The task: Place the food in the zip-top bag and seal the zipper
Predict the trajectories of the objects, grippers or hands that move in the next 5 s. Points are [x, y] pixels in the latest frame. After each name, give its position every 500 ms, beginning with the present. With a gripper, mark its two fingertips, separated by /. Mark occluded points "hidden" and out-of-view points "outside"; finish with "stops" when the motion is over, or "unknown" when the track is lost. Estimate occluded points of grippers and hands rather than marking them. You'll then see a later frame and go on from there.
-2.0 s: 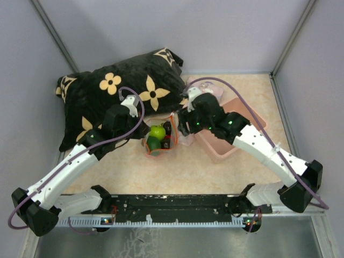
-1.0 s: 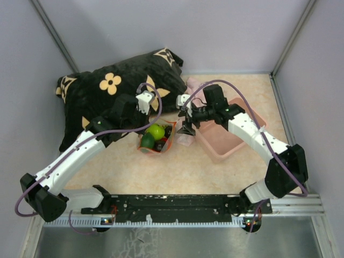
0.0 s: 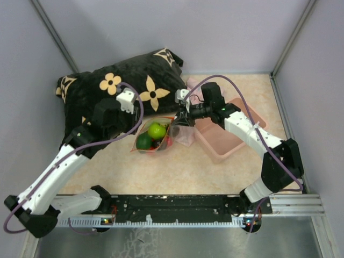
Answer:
clear zip-top bag with orange zipper: [156, 135] [166, 132] [165, 130] [165, 130] [162, 132] [150, 135] [152, 137] [151, 138] stops
robot's left gripper: [136, 120]/[141, 121] [129, 138]/[139, 139] [126, 139]/[140, 142] [132, 134]/[142, 143] [136, 137]/[136, 137] [133, 129]/[133, 129] [131, 135]/[131, 135] stops
robot's right gripper: [171, 123]/[171, 122] [171, 116]/[171, 115] [171, 116]/[171, 116] [171, 118]/[171, 117] [171, 119]/[172, 118] [174, 125]/[174, 124] [173, 132]/[174, 129] [176, 137]/[176, 132] [173, 130]/[173, 130] [174, 132]/[174, 130] [174, 133]/[174, 130]

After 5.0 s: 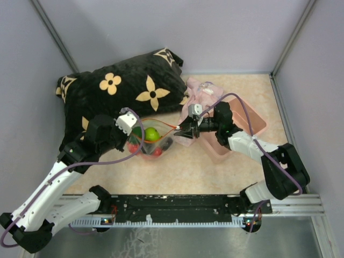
clear zip-top bag with orange zipper: [150, 139] [149, 139] [152, 144] [154, 145] [155, 145] [156, 145] [157, 145] [157, 144] [157, 144] [157, 143] [162, 142]
robot's left gripper: [130, 135]/[130, 135] [130, 135]/[130, 135] [137, 123]/[143, 131] [159, 117]/[165, 127] [176, 119]/[180, 129] [180, 123]/[182, 127] [178, 127]/[178, 127] [170, 128]/[170, 128] [172, 129]/[172, 130] [171, 130]/[172, 130] [165, 130]/[165, 130]
robot's right gripper: [174, 133]/[174, 129] [174, 131]/[174, 131] [174, 132]/[174, 132] [175, 129]/[175, 129] [176, 129]/[176, 129] [177, 129]/[177, 129] [178, 129]/[178, 129] [179, 128]/[179, 128] [176, 133]/[177, 125] [174, 128]/[174, 127] [179, 120]/[179, 120]

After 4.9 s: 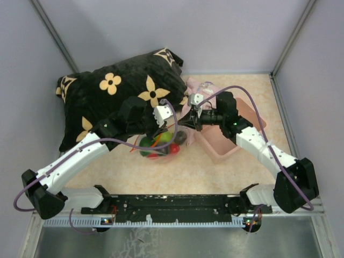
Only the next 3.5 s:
clear zip-top bag with orange zipper: [162, 142] [163, 140] [167, 136] [164, 135] [158, 137] [154, 143] stops
robot's left gripper: [167, 129]/[167, 129] [155, 131]/[155, 132] [145, 133]/[145, 133] [134, 136]/[134, 136] [127, 138]/[127, 138] [114, 131]/[124, 136] [85, 130]/[106, 135] [81, 136]/[100, 138]
robot's right gripper: [178, 122]/[178, 122] [181, 117]/[181, 116] [187, 109]/[187, 109] [186, 108]/[186, 108] [179, 111]/[179, 111] [191, 106]/[202, 101] [243, 120]/[260, 121] [258, 134]/[276, 138]

